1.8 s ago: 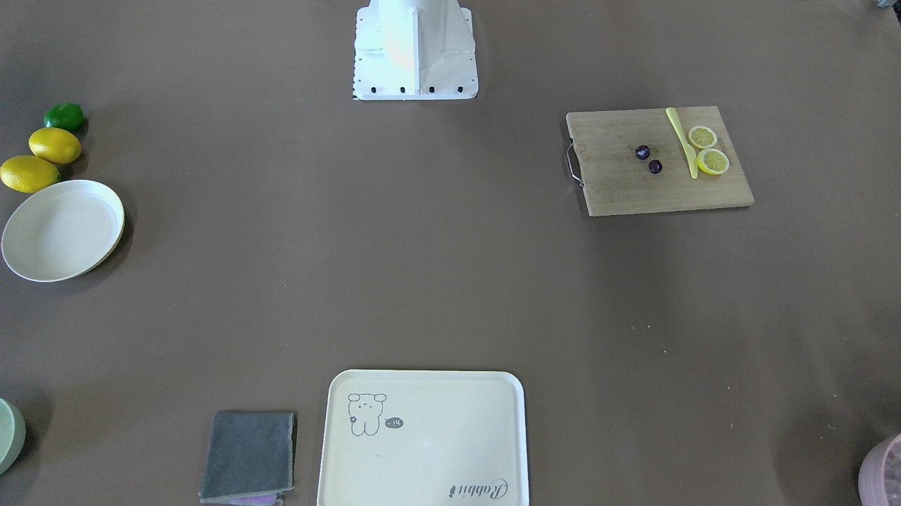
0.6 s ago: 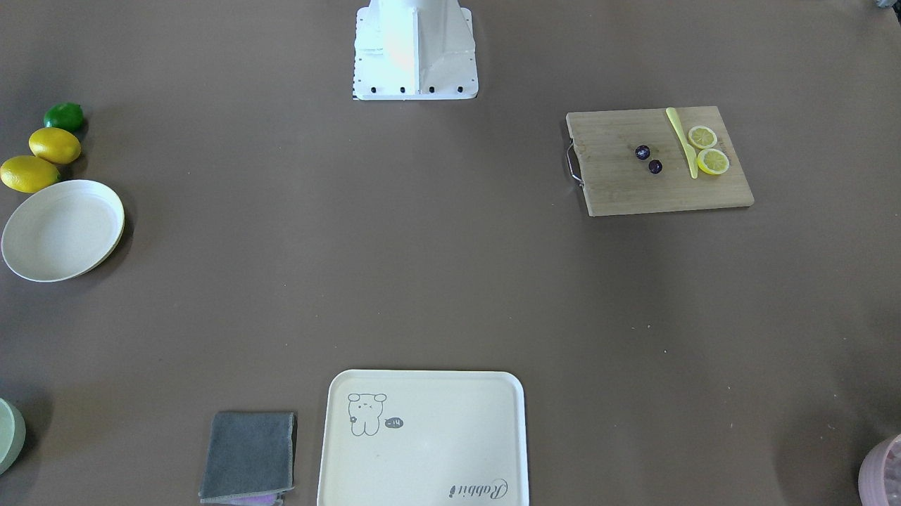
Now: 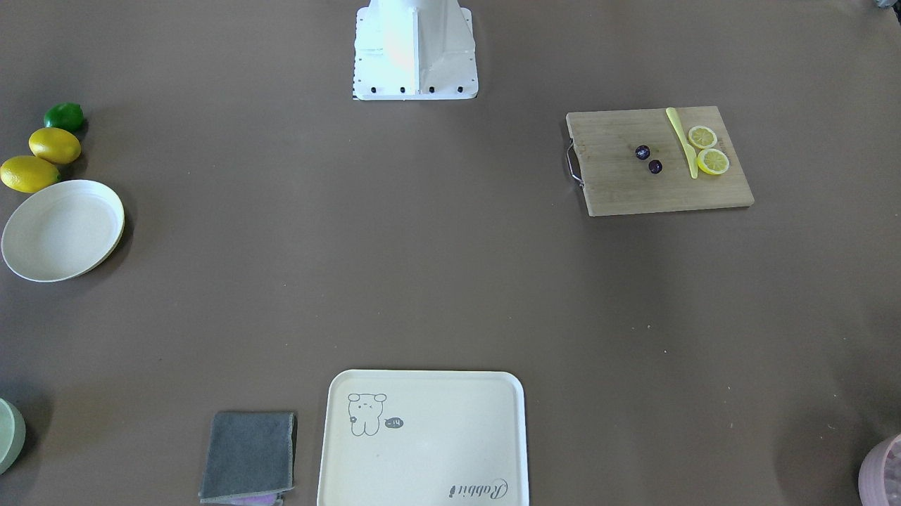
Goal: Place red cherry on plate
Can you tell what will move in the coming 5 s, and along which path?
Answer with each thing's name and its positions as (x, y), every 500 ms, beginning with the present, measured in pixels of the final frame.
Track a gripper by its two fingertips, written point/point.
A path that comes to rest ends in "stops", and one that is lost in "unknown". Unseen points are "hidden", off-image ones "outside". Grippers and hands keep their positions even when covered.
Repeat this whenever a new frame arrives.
round white plate: (63, 231) (63, 231) (63, 231) (63, 231) (63, 231) (74, 240) (92, 256) (174, 259) (290, 255) (369, 239) (434, 217)
robot's right gripper: outside outside outside (13, 245)/outside (21, 240)/outside (20, 244)/(13, 246) (38, 260)/(35, 261) (98, 272)/(96, 272) (232, 262)/(230, 262) (361, 227)/(359, 227) (399, 206)/(397, 206)

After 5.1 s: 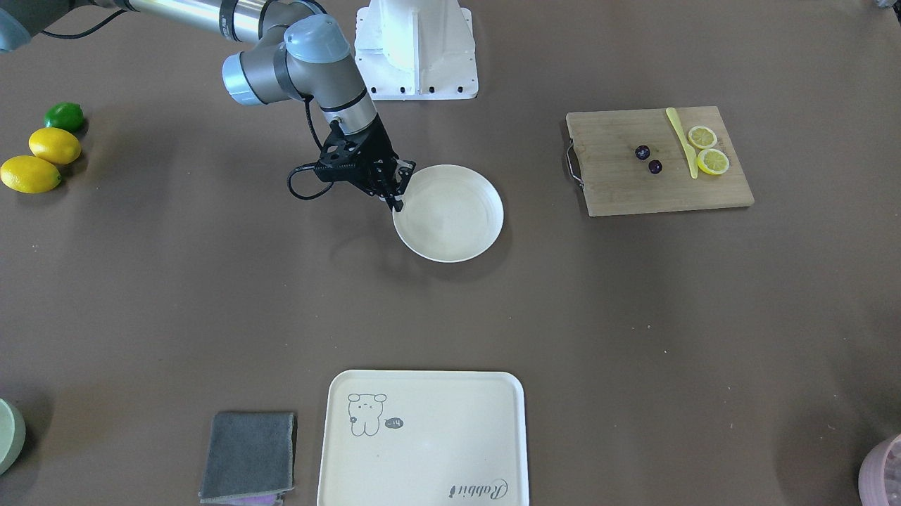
pair of dark red cherries: (649, 159) (649, 159) (649, 159) (649, 159) (649, 159) (649, 159) (649, 159) (649, 159) (632, 164) (569, 183) (506, 203)
robot's left gripper: outside outside (859, 196)/(811, 179) (754, 164)/(713, 151) (699, 166)/(660, 157) (673, 167)/(644, 161) (661, 168)/(646, 164) (658, 169)/(646, 167) (649, 170)/(644, 169) (601, 180)/(597, 179) (512, 209)/(507, 208)
robot's right gripper: (400, 207)/(398, 207) (403, 207)/(367, 210) (302, 230)/(246, 232) (115, 235)/(49, 244) outside outside outside outside outside outside outside

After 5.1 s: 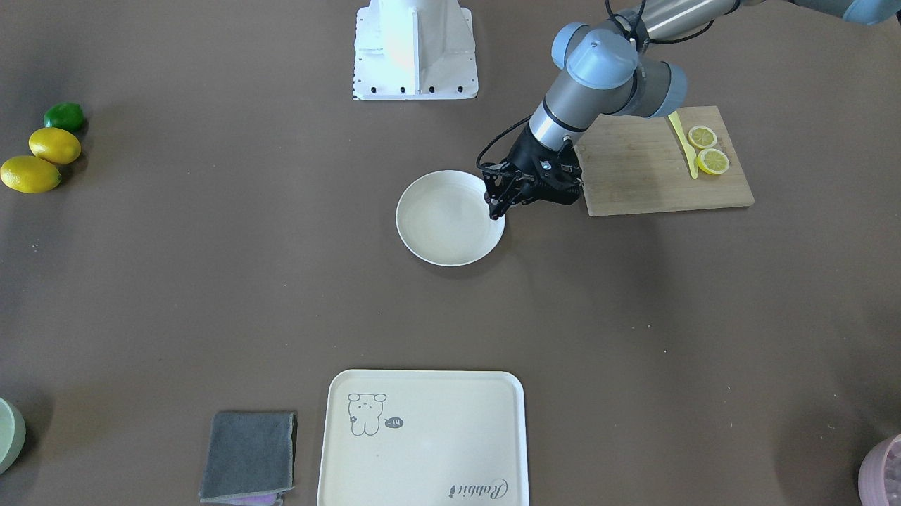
pair of dark red cherries: (493, 207) (483, 212) (473, 217) (466, 221) stops
robot's left gripper: (498, 213)/(493, 212) (476, 216)/(456, 212) (501, 210)/(454, 201) (642, 214)/(583, 207) (871, 207)/(797, 195) outside outside outside outside outside outside

